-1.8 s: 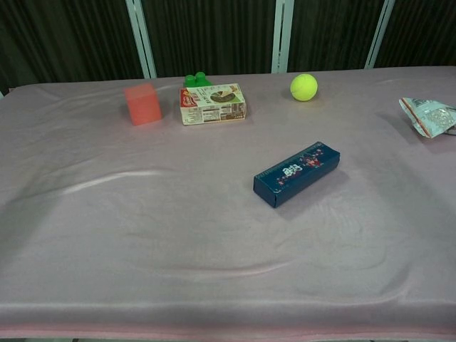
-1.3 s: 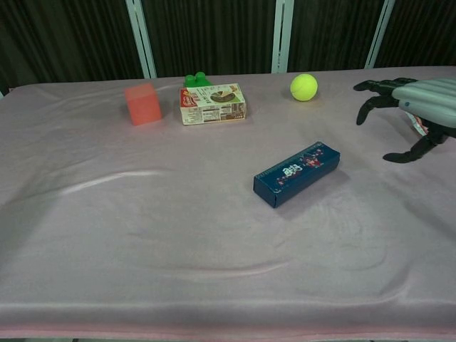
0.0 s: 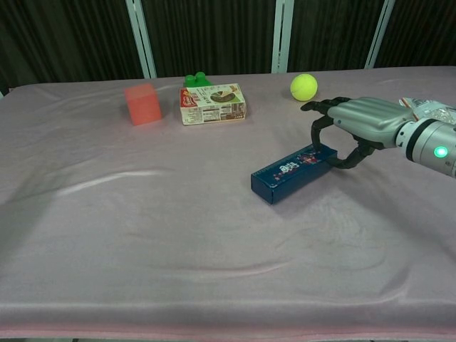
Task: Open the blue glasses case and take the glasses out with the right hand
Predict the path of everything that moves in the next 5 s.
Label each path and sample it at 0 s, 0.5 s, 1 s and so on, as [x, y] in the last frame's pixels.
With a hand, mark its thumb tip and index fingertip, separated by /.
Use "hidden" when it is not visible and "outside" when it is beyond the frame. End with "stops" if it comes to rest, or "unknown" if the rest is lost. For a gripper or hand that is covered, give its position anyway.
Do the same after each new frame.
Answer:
blue glasses case: [294, 173] [292, 172] [288, 171] [279, 169] [276, 170] [276, 170] [274, 179] [291, 197] [328, 198] [335, 192] [335, 192]
wire-framed glasses: hidden hidden hidden hidden hidden hidden hidden [309, 188] [328, 180] [328, 175] [328, 175]
right robot hand: [328, 161]/[317, 149] [326, 160]/[316, 149] [314, 151]/[309, 143] [286, 126]/[281, 123] [279, 145]/[255, 118] [278, 183]/[250, 154] [301, 219]/[268, 194] [362, 226]/[325, 203] [381, 191]/[350, 169] [359, 162]/[334, 143] [337, 159]/[321, 146]

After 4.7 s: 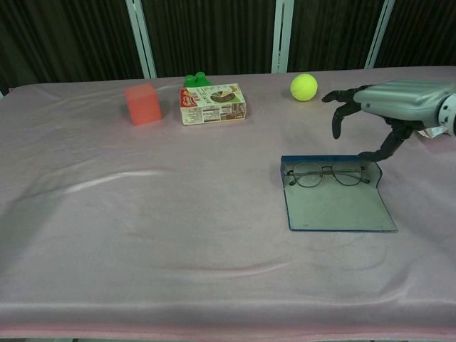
blue glasses case: [335, 192] [335, 192] [335, 192] [334, 192] [334, 191] [333, 190] [316, 172] [305, 168] [320, 150] [332, 150] [333, 151]
wire-framed glasses: [328, 175] [328, 175] [328, 174] [328, 174] [327, 173] [326, 171] [309, 152] [311, 194] [313, 205] stops
right robot hand: [359, 155]/[336, 138] [323, 162]/[311, 151] [324, 166]/[315, 157] [325, 164]/[317, 157] [325, 164]/[317, 156] [323, 161]/[315, 152] [307, 140]/[300, 131] [297, 138]/[290, 127] [314, 121]/[310, 111] [331, 145]/[302, 99] [342, 177]/[317, 147]

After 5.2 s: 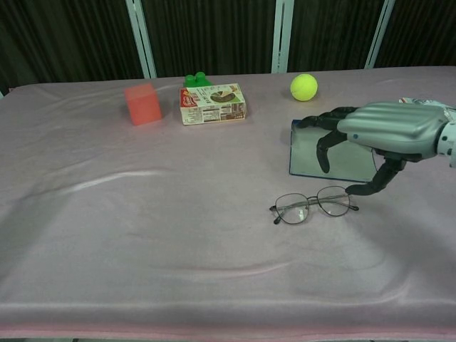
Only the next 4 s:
wire-framed glasses: [313, 205] [313, 205] [313, 205] [315, 206] [301, 196] [244, 172] [188, 165] [183, 171] [182, 172]
right robot hand: [346, 190]/[326, 172] [324, 200]/[311, 187] [316, 201]/[310, 193] [314, 201]/[311, 197] [299, 191]/[299, 188] [243, 168]/[243, 165] [197, 156]/[190, 141] [219, 150]/[190, 104] outside

